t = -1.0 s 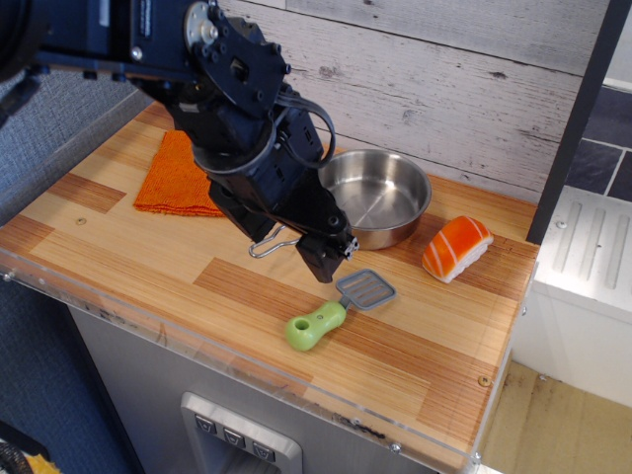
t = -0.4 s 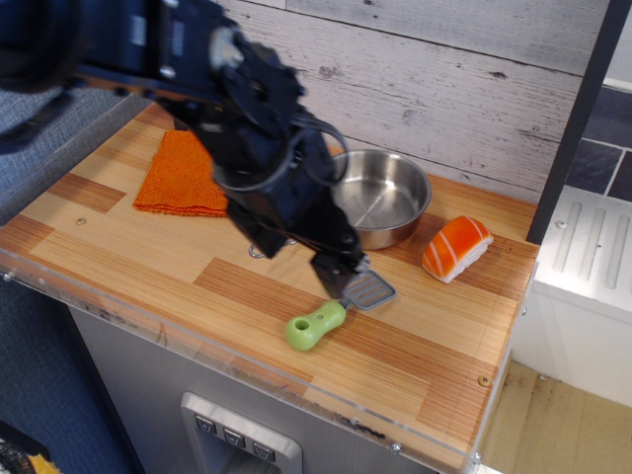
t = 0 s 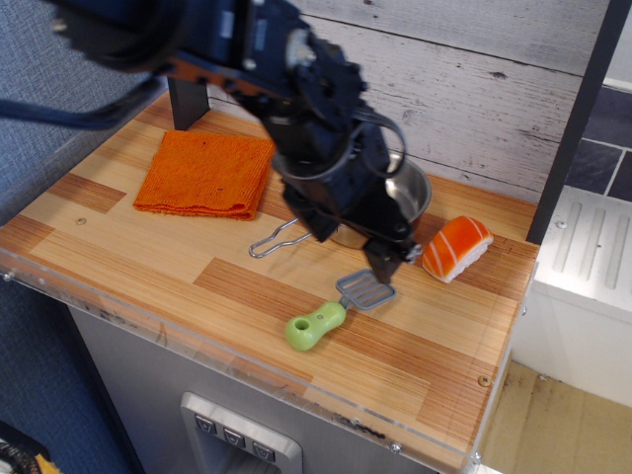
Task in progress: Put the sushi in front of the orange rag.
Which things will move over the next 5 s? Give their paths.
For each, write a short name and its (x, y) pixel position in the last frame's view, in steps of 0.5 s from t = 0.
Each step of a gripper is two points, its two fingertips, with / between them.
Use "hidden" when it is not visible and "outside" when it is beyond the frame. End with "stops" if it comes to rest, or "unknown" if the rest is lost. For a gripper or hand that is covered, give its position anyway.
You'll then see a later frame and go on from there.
salmon sushi piece: (457, 249) (457, 249) (457, 249) (454, 246) (450, 240) (436, 230) (383, 200) (304, 197) (205, 212) (172, 246) (178, 260)
black robot gripper: (321, 241)/(384, 282) (372, 234)/(434, 275) (412, 238)/(473, 280) (422, 240)/(477, 277) (422, 236)/(469, 266) (412, 227)/(454, 249) (360, 194)/(406, 212) (279, 193)/(328, 209) (179, 214)/(230, 229) (144, 248)/(196, 260) (153, 267)/(200, 274)

